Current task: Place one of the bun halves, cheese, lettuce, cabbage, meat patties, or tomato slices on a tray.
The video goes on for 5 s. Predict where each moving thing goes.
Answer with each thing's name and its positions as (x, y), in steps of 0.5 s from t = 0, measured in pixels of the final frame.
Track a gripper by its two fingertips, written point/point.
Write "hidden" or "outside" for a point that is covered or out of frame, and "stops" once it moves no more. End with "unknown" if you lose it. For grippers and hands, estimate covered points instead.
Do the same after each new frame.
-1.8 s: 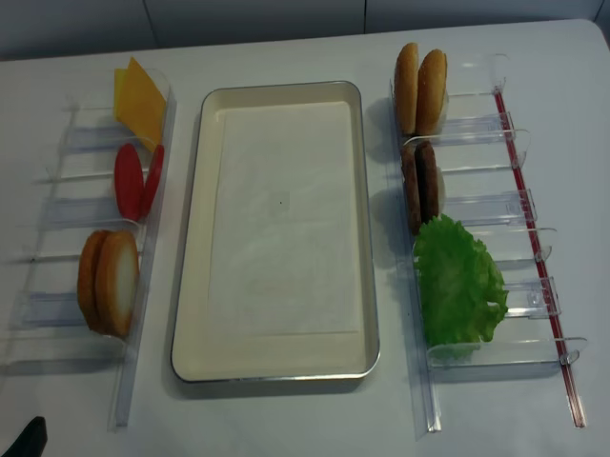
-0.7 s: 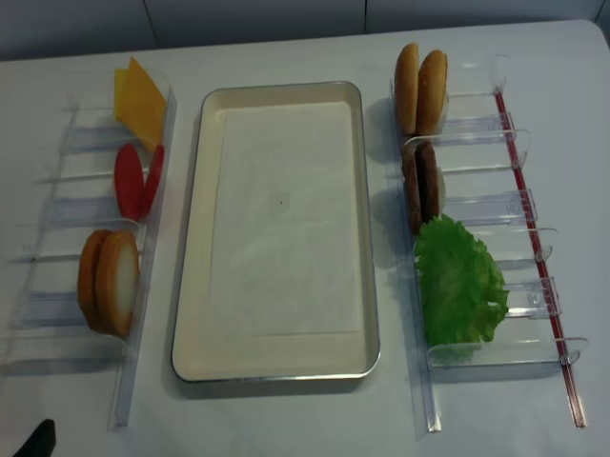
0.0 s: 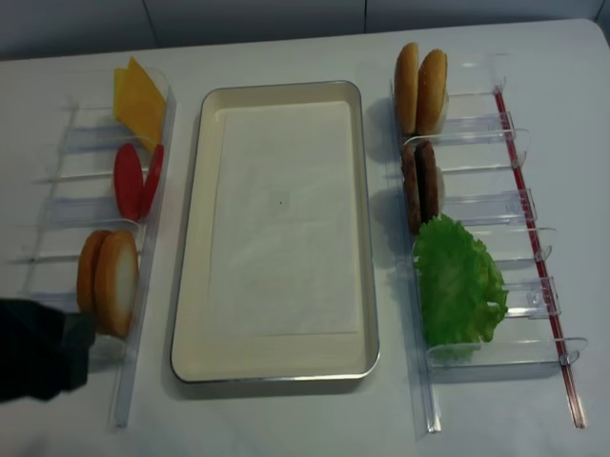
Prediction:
bun half with pale cut face: (117, 284) (117, 284) (117, 284) (117, 284) (117, 284) (117, 284) (117, 284) (117, 283) (115, 275) (112, 255) (183, 235)
brown bun half: (97, 282) (97, 282) (97, 282) (97, 282) (96, 282) (95, 282) (94, 283) (94, 283) (99, 282) (110, 282) (111, 282)
black gripper: (94, 320)/(59, 316) (120, 264)/(81, 280) (129, 261)/(97, 270) (131, 262)/(101, 267) (130, 264)/(99, 268) (130, 265)/(100, 269) (130, 267)/(100, 269) (124, 267)/(99, 268) (113, 257)/(95, 257) (108, 233)/(90, 236) (174, 211)/(159, 216)

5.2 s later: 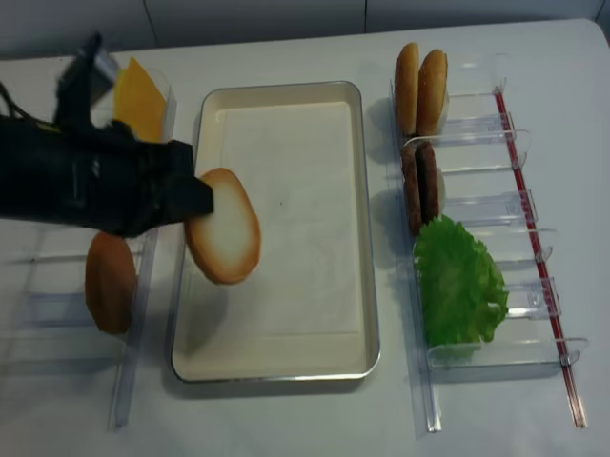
bun half with pale cut face: (222, 226) (278, 259) (277, 255) (274, 259) (269, 266) (267, 273) stops
black gripper: (211, 200)/(197, 207) (269, 231)/(257, 238) (269, 229)/(257, 237) (278, 229)/(253, 241) (281, 239)/(250, 251) (275, 254)/(250, 259) (261, 246)/(228, 247) (185, 216)/(132, 210) (114, 205)/(72, 234) (45, 323)/(31, 327) (61, 421)/(54, 419)

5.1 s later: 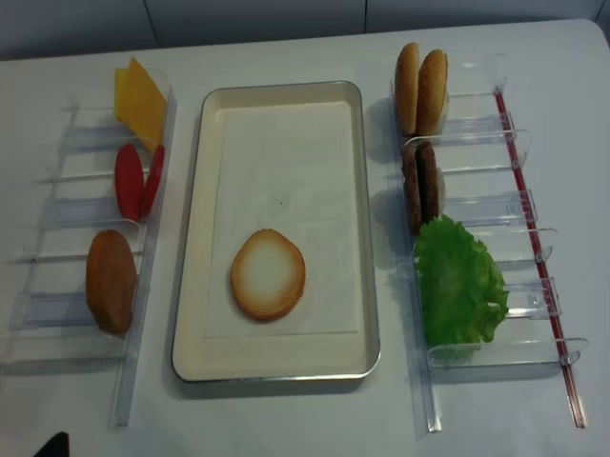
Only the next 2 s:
black gripper: (67, 435)/(60, 433) (71, 434)/(64, 432) (72, 432)/(65, 430) (66, 425)/(59, 423) (59, 419)/(53, 417)

